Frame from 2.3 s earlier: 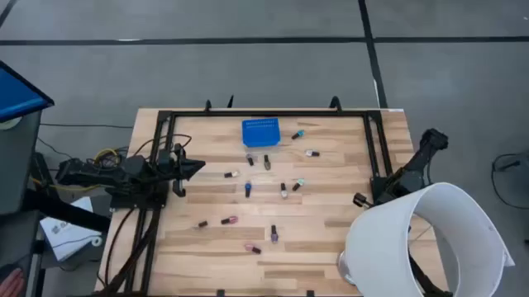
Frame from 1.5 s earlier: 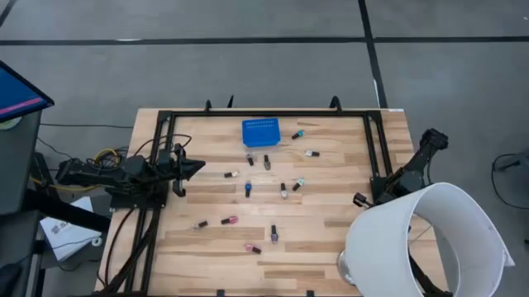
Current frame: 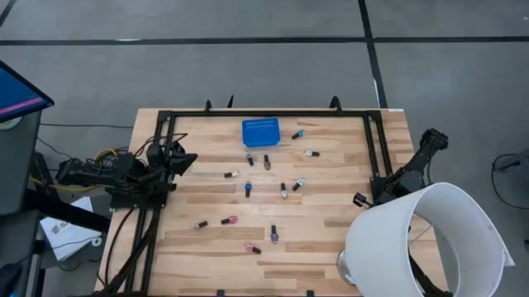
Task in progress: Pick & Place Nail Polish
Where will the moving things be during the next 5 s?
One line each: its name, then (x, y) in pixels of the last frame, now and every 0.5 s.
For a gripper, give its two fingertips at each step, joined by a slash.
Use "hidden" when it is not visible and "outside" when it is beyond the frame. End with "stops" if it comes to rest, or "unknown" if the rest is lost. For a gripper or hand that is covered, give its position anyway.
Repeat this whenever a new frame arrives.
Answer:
robot's left gripper: (197, 155)/(197, 155) (194, 153)/(194, 153) (191, 151)/(191, 151) (200, 154)/(200, 156) (214, 203)/(214, 206) (206, 220)/(206, 225) (193, 219)/(197, 231) (199, 218)/(202, 230) (200, 218)/(204, 227) (200, 219)/(201, 221) (217, 198)/(218, 200)
robot's right gripper: (365, 235)/(365, 235) (359, 222)/(359, 222) (360, 167)/(360, 167) (344, 154)/(345, 152) stops

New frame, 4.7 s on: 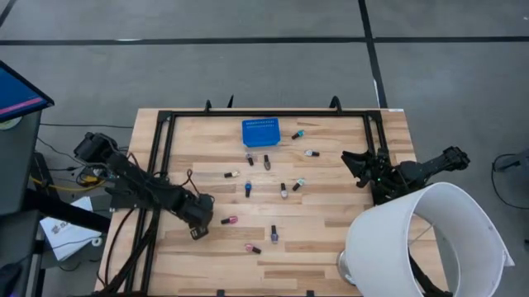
robot's left gripper: (202, 218)/(203, 220) (230, 173)/(231, 175) (256, 130)/(257, 132) (262, 127)/(264, 129) (261, 130)/(262, 133) (259, 124)/(264, 133) (224, 143)/(227, 155) (217, 203)/(217, 215) (225, 211)/(226, 224) (228, 212)/(229, 224) (226, 216)/(228, 227)

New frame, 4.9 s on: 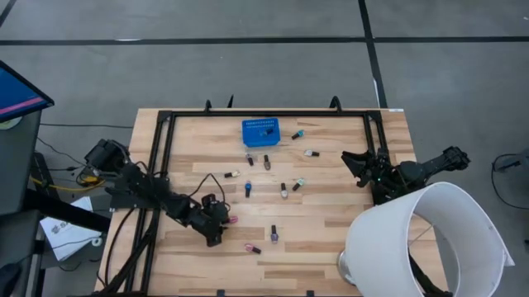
dark pink nail polish bottle: (230, 220) (231, 219) (232, 211) (237, 171) (247, 138) (255, 123) (257, 132) stops
robot's left gripper: (226, 216)/(228, 228) (226, 220)/(227, 222) (231, 210)/(231, 212) (236, 170)/(237, 172) (242, 142)/(243, 144) (254, 120)/(255, 122) (254, 132)/(255, 134) (253, 130)/(255, 133) (247, 143)/(247, 152) (236, 205)/(230, 220) (254, 241)/(248, 255)

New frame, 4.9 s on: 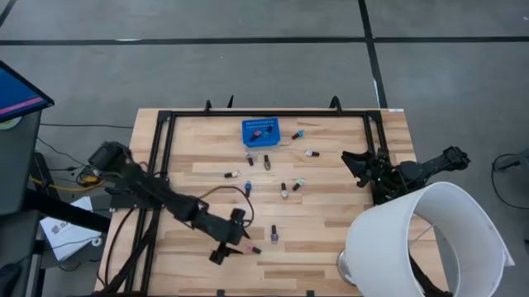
light pink nail polish bottle: (253, 249) (253, 249) (253, 249) (252, 250) (250, 244) (251, 214) (254, 170) (257, 125) (256, 129) hidden hidden
robot's left gripper: (251, 239)/(245, 253) (258, 246)/(252, 260) (259, 250)/(255, 262) (254, 248)/(252, 256) (255, 244)/(254, 250) (256, 202)/(256, 207) (256, 131)/(258, 135) (260, 122)/(263, 127) (259, 130)/(261, 135) stops

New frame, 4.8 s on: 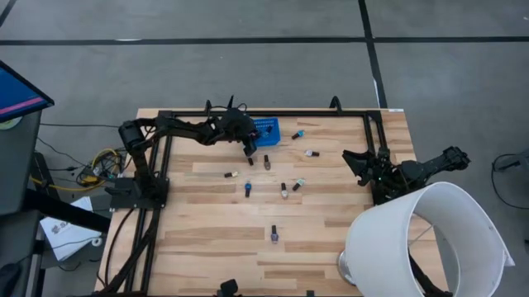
cream nail polish bottle: (231, 174) (231, 174) (231, 174) (231, 174) (231, 174) (232, 174) (233, 175) (234, 175) (235, 174) (238, 169) (248, 138)
robot's left gripper: (257, 131)/(260, 136) (256, 120)/(261, 130) (228, 146)/(232, 158) (223, 165)/(226, 175) (226, 169)/(229, 178) (230, 171)/(233, 181) (229, 174)/(231, 181) (229, 175)/(231, 179) (230, 175)/(231, 178) (237, 170)/(237, 172) (248, 139)/(249, 141)

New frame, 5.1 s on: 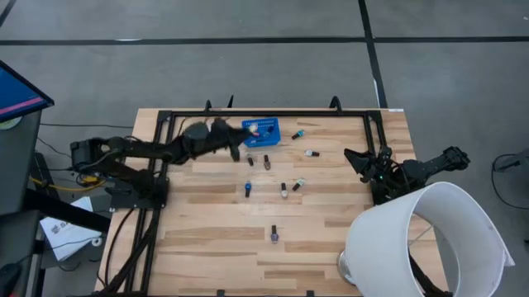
cream nail polish bottle: (250, 130) (254, 130) (257, 131) (260, 133) (261, 135) stops
robot's left gripper: (249, 128)/(251, 131) (251, 110)/(252, 112) (259, 128)/(260, 130) (256, 131)/(258, 133) (257, 122)/(261, 129) (236, 99)/(246, 111) (220, 110)/(228, 121) (222, 116)/(229, 127) stops
robot's right gripper: (345, 152)/(345, 150) (345, 152)/(345, 150) (345, 152)/(345, 150) (345, 152)/(346, 149) (346, 149)/(348, 144) (338, 146)/(344, 138) (319, 155)/(325, 145) (315, 154)/(318, 144) (311, 155)/(314, 147) (310, 159)/(313, 151) (311, 158)/(313, 154)

